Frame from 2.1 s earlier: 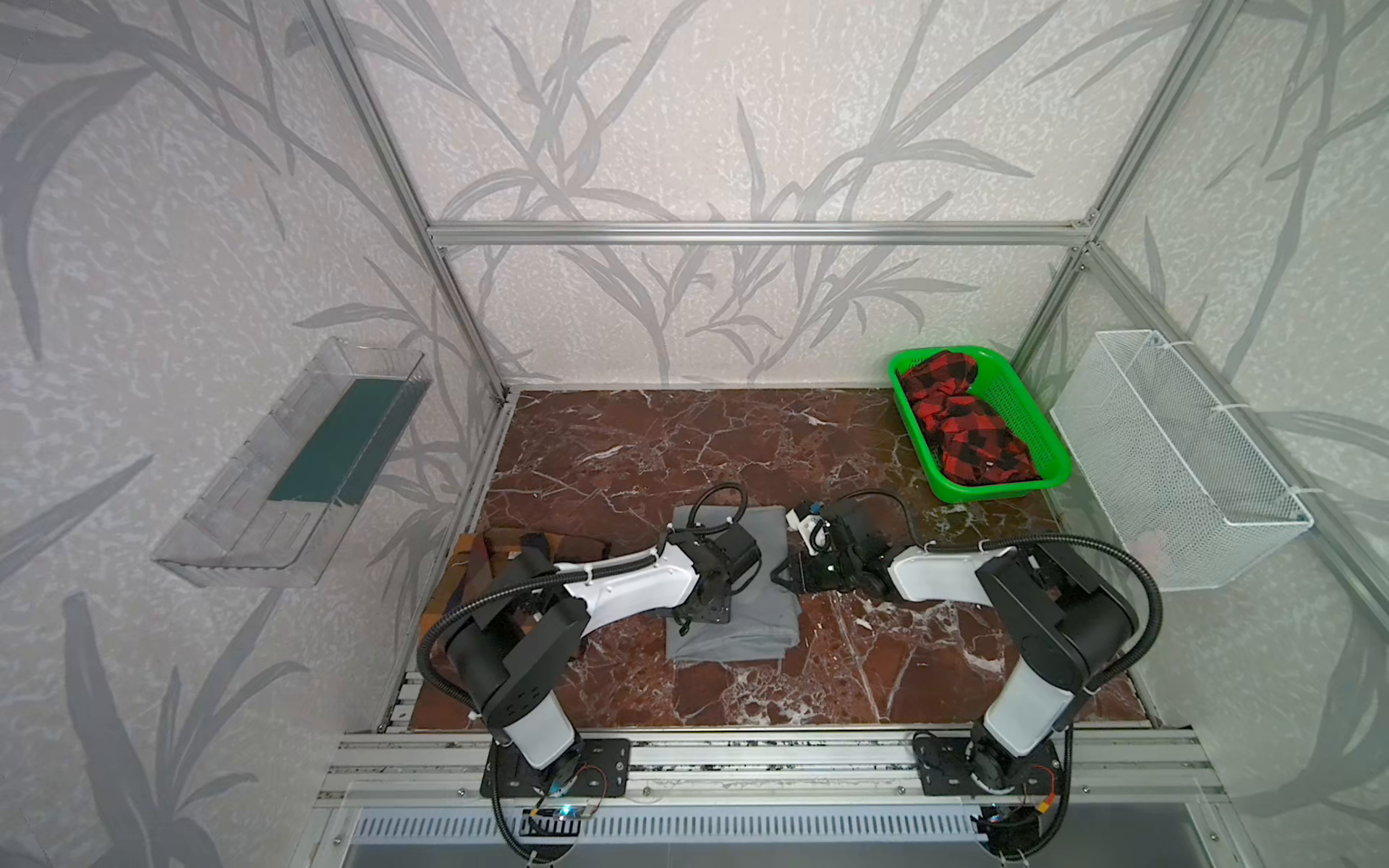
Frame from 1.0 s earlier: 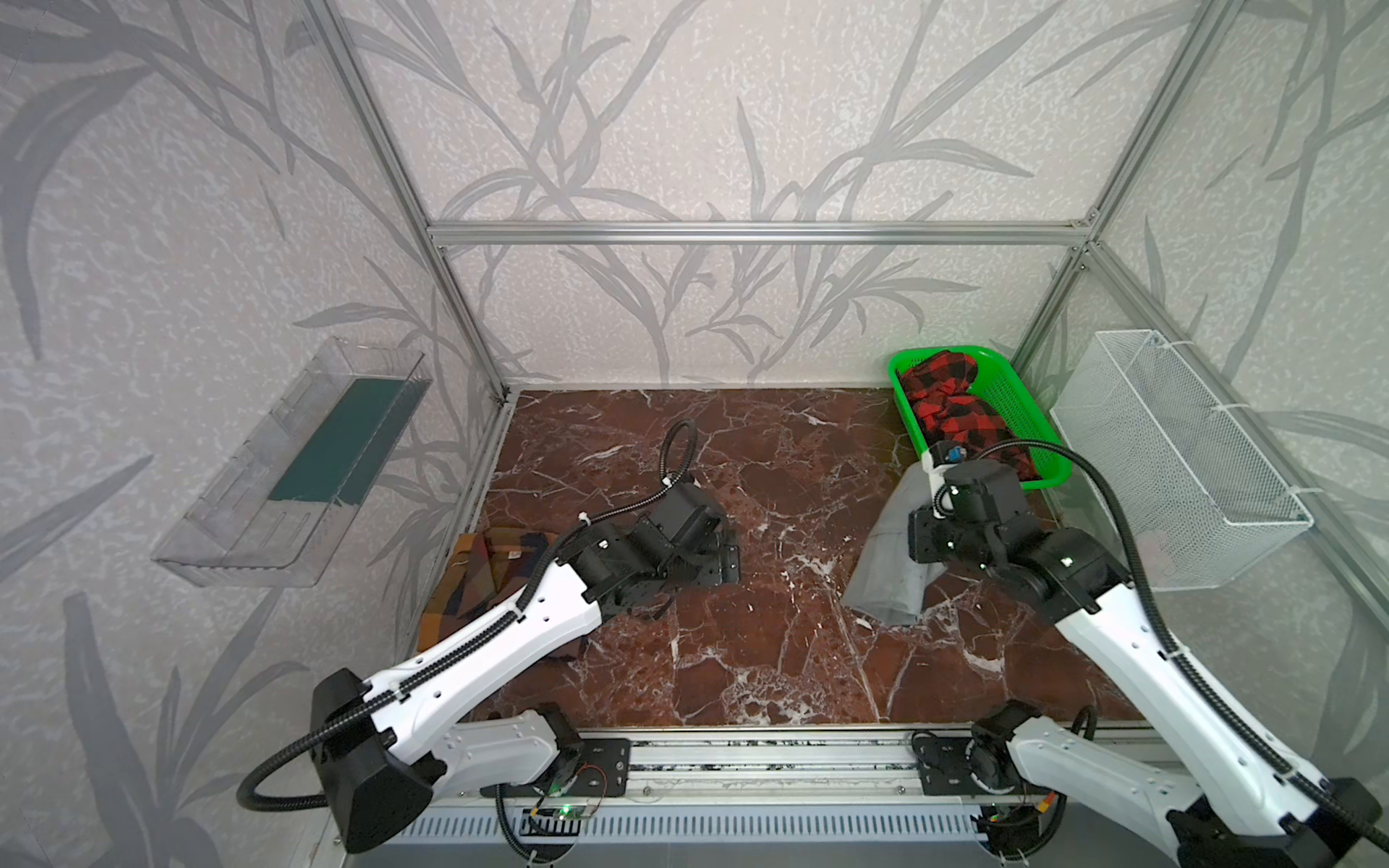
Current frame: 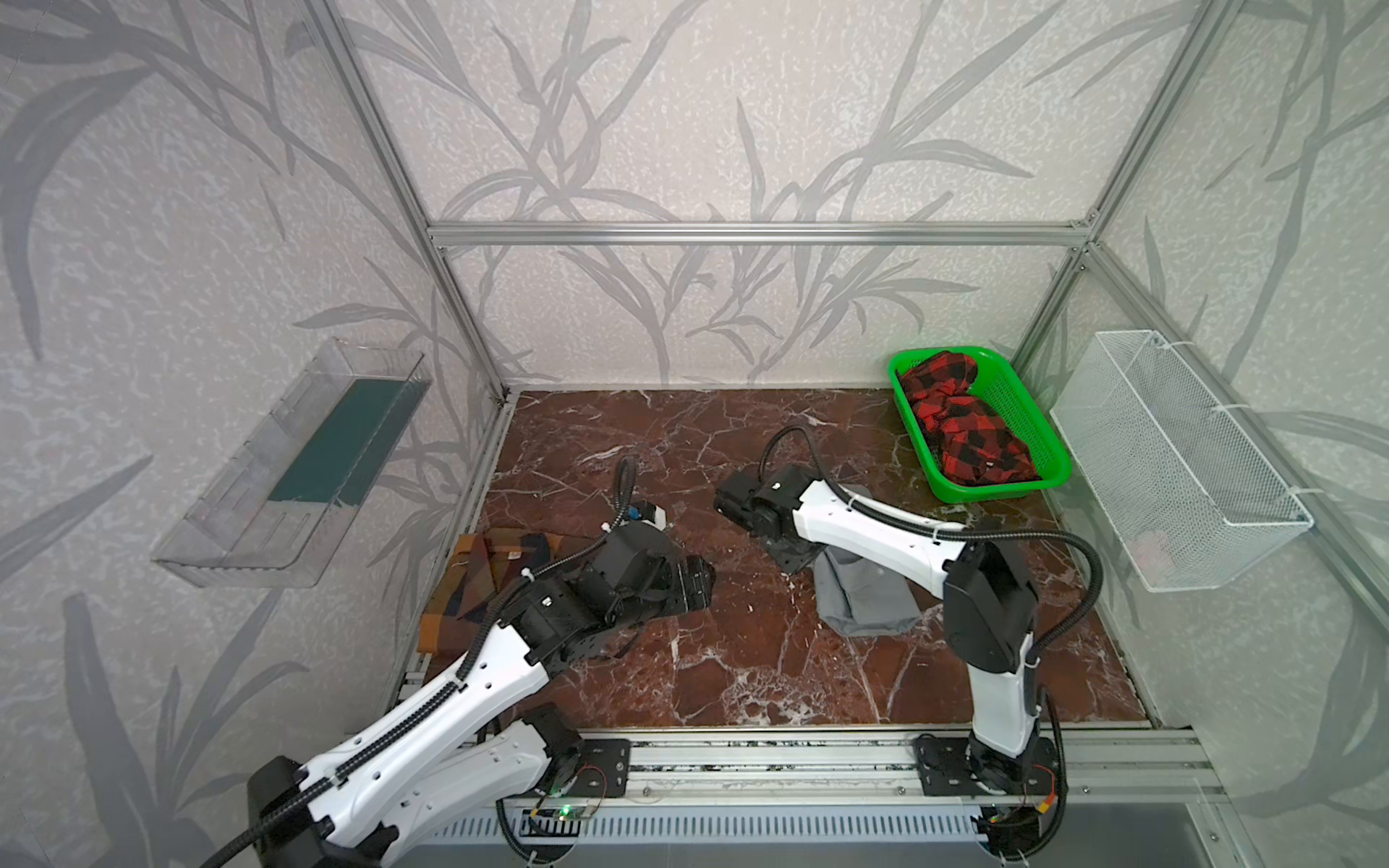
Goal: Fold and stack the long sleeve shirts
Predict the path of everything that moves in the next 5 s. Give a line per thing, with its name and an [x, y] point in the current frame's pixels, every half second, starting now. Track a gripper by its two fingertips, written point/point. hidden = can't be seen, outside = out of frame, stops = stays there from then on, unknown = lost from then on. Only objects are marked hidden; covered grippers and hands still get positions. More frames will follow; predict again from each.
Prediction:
grey long sleeve shirt: [860, 579] [829, 573] [814, 577] [814, 577] [814, 577] [814, 577] [814, 577] [802, 579] [769, 598] [737, 615] [725, 618]
robot's left gripper: [664, 581]/[714, 572] [650, 593]/[699, 582] [638, 608]/[687, 597] [675, 605]/[722, 595] [735, 586]/[777, 577] [764, 586]/[796, 580] [787, 577]/[788, 577] [777, 550]/[778, 549] [723, 600]/[724, 599] [679, 619]/[681, 618] [639, 627]/[659, 623]
robot's right gripper: [813, 541]/[815, 539] [763, 577]/[775, 567] [743, 562]/[766, 550] [820, 543]/[840, 537] [816, 543]/[840, 538] [814, 538]/[838, 534] [810, 540]/[832, 535] [810, 540]/[827, 536] [790, 561]/[803, 558] [781, 587]/[793, 584] [738, 556]/[748, 551]

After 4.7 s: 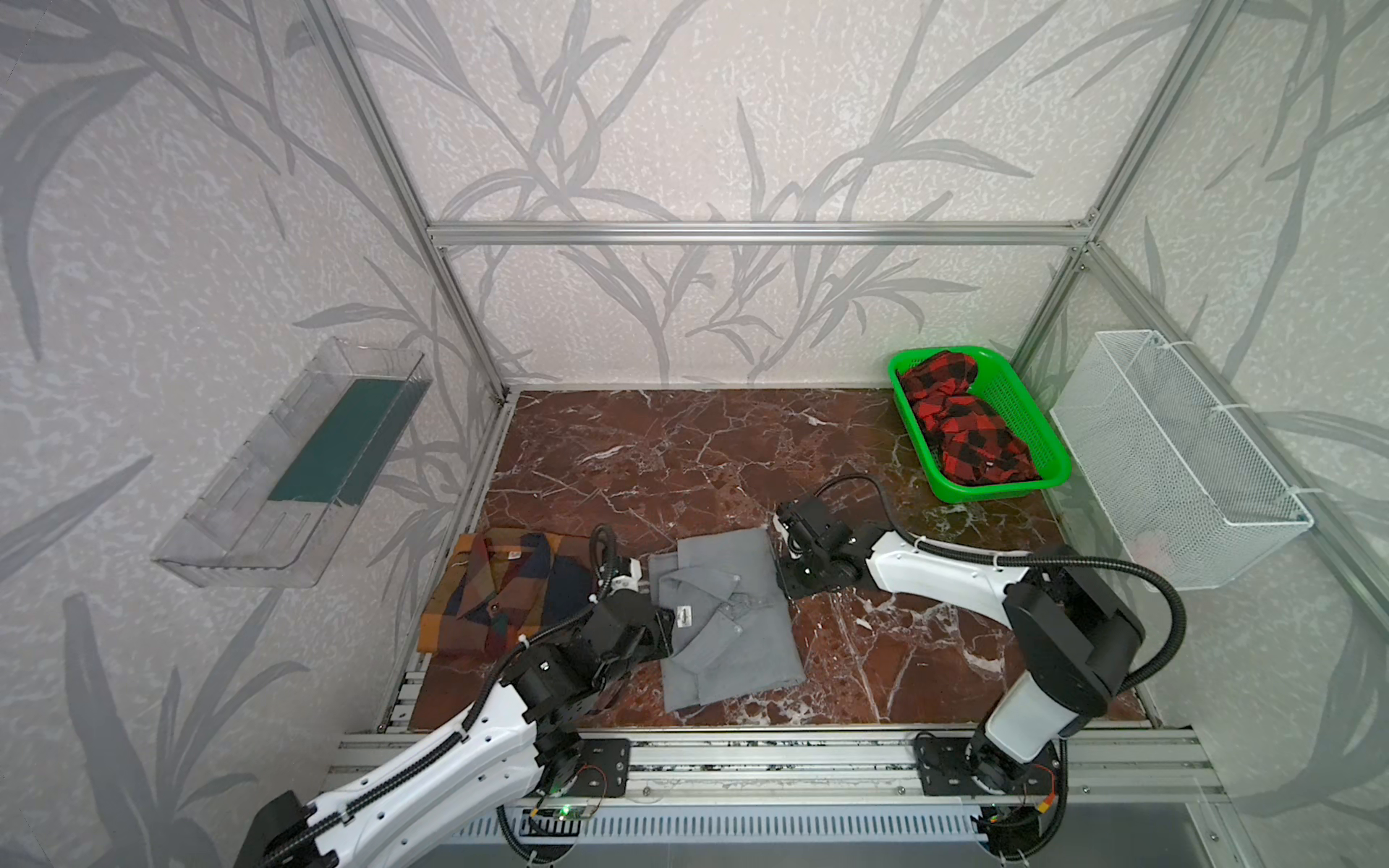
grey long sleeve shirt: [725, 618] [725, 618] [768, 588] [827, 575] [827, 575] [827, 575] [827, 573] [812, 573] [735, 543] [582, 563] [526, 576]
robot's left gripper: [660, 618]/[674, 615] [635, 622]/[656, 617] [640, 612]/[663, 608] [683, 607]/[711, 605] [726, 598]/[761, 597] [745, 594]/[784, 595] [765, 584]/[781, 584] [767, 579]/[768, 579] [696, 539]/[698, 539] [521, 555]/[523, 555] [471, 568]/[473, 567]
robot's right gripper: [777, 583]/[790, 580] [729, 562]/[736, 559] [822, 561]/[824, 561] [857, 589]/[879, 595] [885, 572]/[915, 582] [870, 579]/[897, 588] [862, 578]/[882, 584] [850, 588]/[854, 589] [774, 551]/[778, 550] [620, 577]/[625, 576] [559, 590]/[564, 589]

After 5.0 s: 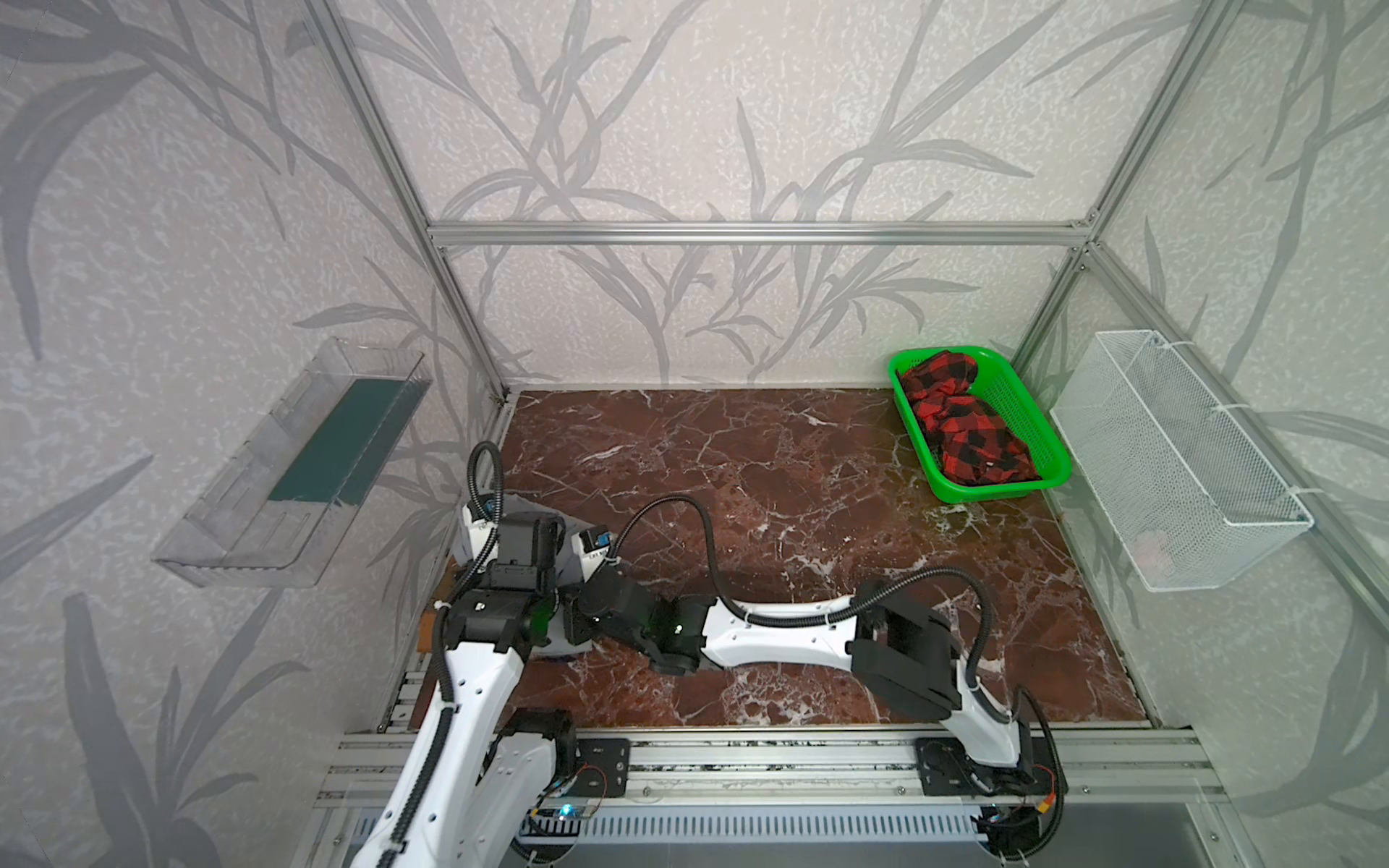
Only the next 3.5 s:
robot's left gripper: [469, 569]/[471, 568] [460, 571]/[462, 570] [428, 573]/[480, 550] [447, 556]/[513, 528] [504, 530]/[568, 512] [513, 539]/[570, 520] [530, 524]/[583, 509] [539, 511]/[593, 500]
robot's right gripper: [557, 591]/[561, 589] [551, 591]/[555, 589] [554, 594]/[558, 593] [561, 597]/[597, 584] [650, 522]/[705, 490] [901, 502]/[964, 503] [914, 511]/[972, 515] [896, 513]/[950, 510]

